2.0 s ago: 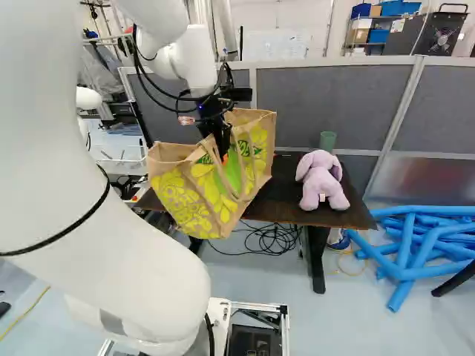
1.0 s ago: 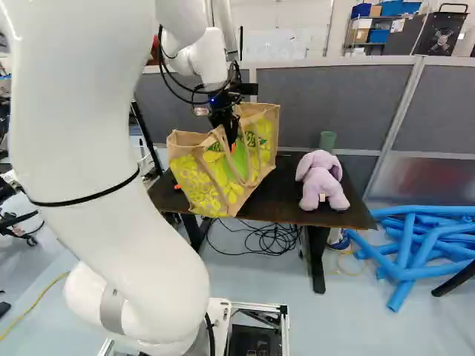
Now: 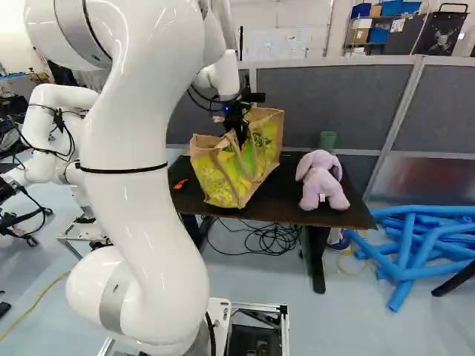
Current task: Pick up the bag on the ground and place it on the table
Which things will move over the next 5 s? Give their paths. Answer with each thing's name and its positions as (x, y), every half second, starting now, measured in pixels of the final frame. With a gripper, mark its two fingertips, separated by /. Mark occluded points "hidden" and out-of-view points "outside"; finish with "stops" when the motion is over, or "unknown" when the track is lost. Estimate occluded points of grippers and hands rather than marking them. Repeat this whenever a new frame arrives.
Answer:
yellow and tan tote bag: (237, 157) (238, 164) (239, 167) (238, 168) (238, 168) (238, 168) (238, 168) (238, 168) (238, 168) (239, 167) (241, 163)
black gripper with orange fingertips: (240, 150)/(243, 151) (242, 156)/(244, 158) (238, 159)/(248, 161) (229, 156)/(256, 159) (226, 151)/(258, 154) (225, 148)/(255, 151) (222, 143)/(253, 147) (219, 138)/(251, 141) (217, 134)/(250, 136) stops

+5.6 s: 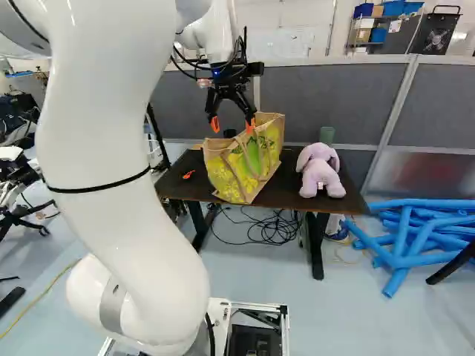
yellow and tan tote bag: (244, 159) (247, 153) (250, 147) (252, 143) stops

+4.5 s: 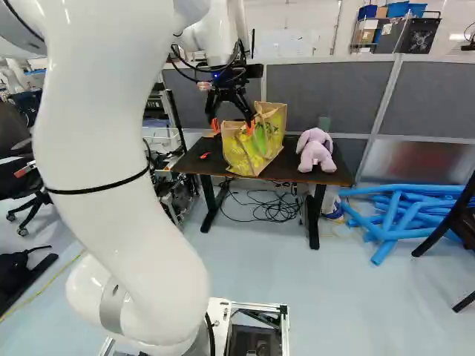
black gripper with orange fingertips: (217, 133)/(249, 136) (216, 136)/(249, 139) (216, 141)/(248, 145) (215, 146)/(247, 151) (215, 151)/(246, 158) (214, 156)/(246, 163) (214, 159)/(246, 167) (213, 162)/(245, 170) (212, 166)/(243, 173) (211, 168)/(242, 175) (211, 169)/(241, 176)

